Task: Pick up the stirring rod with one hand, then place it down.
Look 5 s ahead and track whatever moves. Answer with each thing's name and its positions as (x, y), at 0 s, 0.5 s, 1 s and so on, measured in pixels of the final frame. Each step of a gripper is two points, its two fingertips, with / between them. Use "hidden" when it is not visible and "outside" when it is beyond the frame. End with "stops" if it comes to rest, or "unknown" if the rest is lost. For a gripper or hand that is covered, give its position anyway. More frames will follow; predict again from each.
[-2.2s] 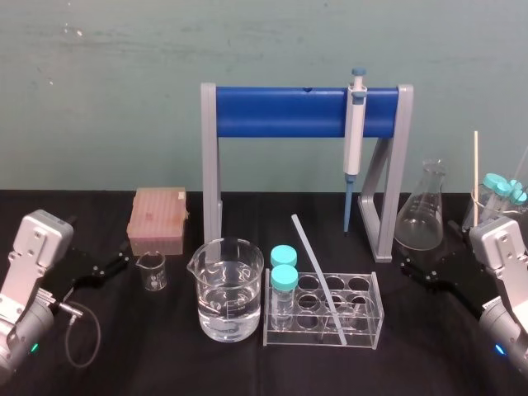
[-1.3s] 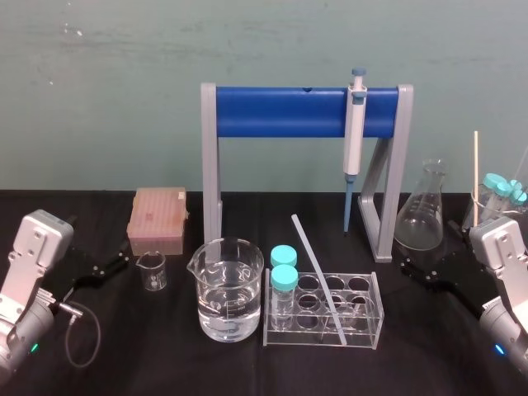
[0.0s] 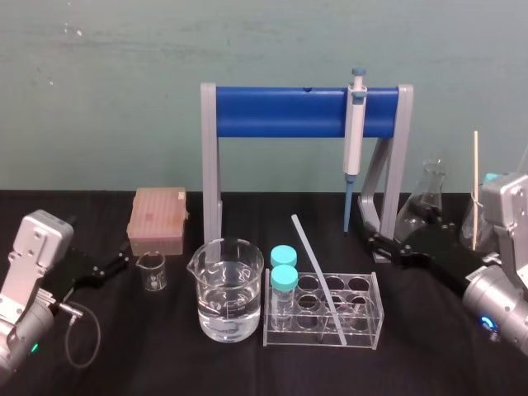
white stirring rod: (319, 280) (319, 280) (319, 280) (319, 280) (319, 280) (320, 277) (320, 273) (326, 256) (348, 221) (400, 169) (402, 170)
robot's right gripper: (366, 223)/(407, 203) (312, 249)/(346, 225) (284, 255)/(317, 229) (278, 251)/(311, 225) (281, 248)/(307, 228) (290, 242)/(301, 234) (296, 239)/(299, 237) (306, 216)/(309, 213) (335, 178)/(339, 175) (401, 123)/(405, 121) (406, 125)/(411, 123)

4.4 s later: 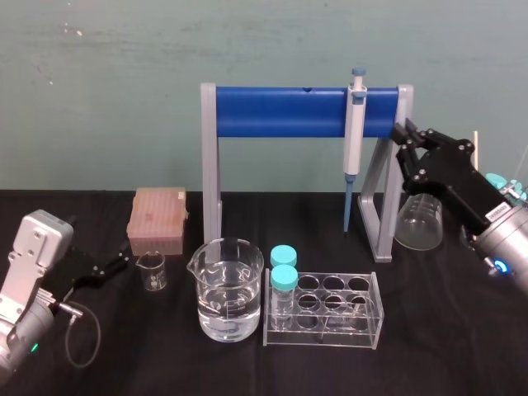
white stirring rod: (399, 169) (402, 170) (404, 171) (407, 172) (405, 173) (401, 175) (384, 189) (359, 224) (346, 240) (338, 252) (329, 265)
robot's right gripper: (395, 125)/(399, 123) (407, 124)/(411, 122) (404, 127)/(408, 125) (402, 129)/(406, 127) (400, 131)/(404, 129) (399, 132)/(403, 130) (375, 146)/(379, 143) (354, 188)/(356, 185) (338, 197)/(341, 194) (322, 208)/(324, 205) (314, 224)/(317, 221)

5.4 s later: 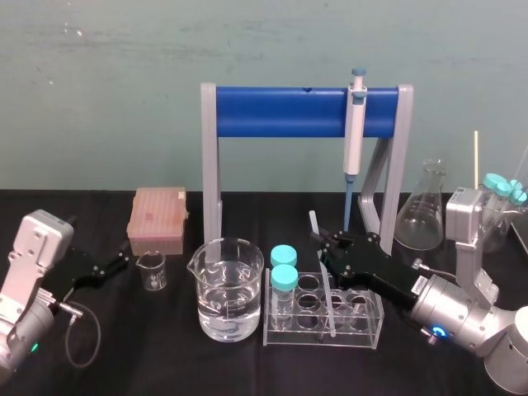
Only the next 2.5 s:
robot's right gripper: (310, 235)/(312, 232) (310, 234)/(312, 231) (301, 238)/(315, 224) (298, 249)/(326, 221) (396, 230)/(440, 214) (412, 238)/(457, 224)

